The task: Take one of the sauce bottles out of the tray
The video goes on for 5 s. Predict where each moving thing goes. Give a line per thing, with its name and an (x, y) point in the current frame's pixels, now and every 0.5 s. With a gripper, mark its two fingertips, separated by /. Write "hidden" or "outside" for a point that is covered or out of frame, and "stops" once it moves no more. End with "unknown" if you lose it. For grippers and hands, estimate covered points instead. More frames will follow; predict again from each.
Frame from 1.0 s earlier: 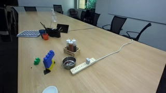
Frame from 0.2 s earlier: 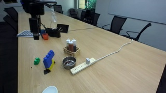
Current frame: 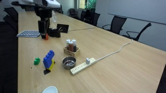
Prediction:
squeeze bottle with brown sauce: (68, 45) (68, 45) (68, 45) (68, 45) (68, 45) (68, 45) (68, 45) (69, 45) (69, 45) (70, 42) (68, 37)
gripper: (44, 38)/(47, 33) (50, 37)/(55, 33) (50, 37)/(55, 33) (51, 37)/(57, 34) (57, 38)/(62, 35) (63, 41)/(67, 36) (66, 44)/(70, 39) (68, 45)/(70, 41) (68, 44)/(70, 42) (70, 42)/(72, 39) (68, 35)/(70, 32)

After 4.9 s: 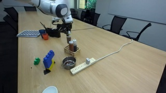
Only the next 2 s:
squeeze bottle with brown sauce: (69, 37) (60, 37) (57, 40) (56, 43) (54, 46)
gripper: (68, 36)/(70, 34) (60, 34)/(61, 32) (54, 43)/(56, 40) (53, 43)/(54, 39) (52, 40)/(54, 36)

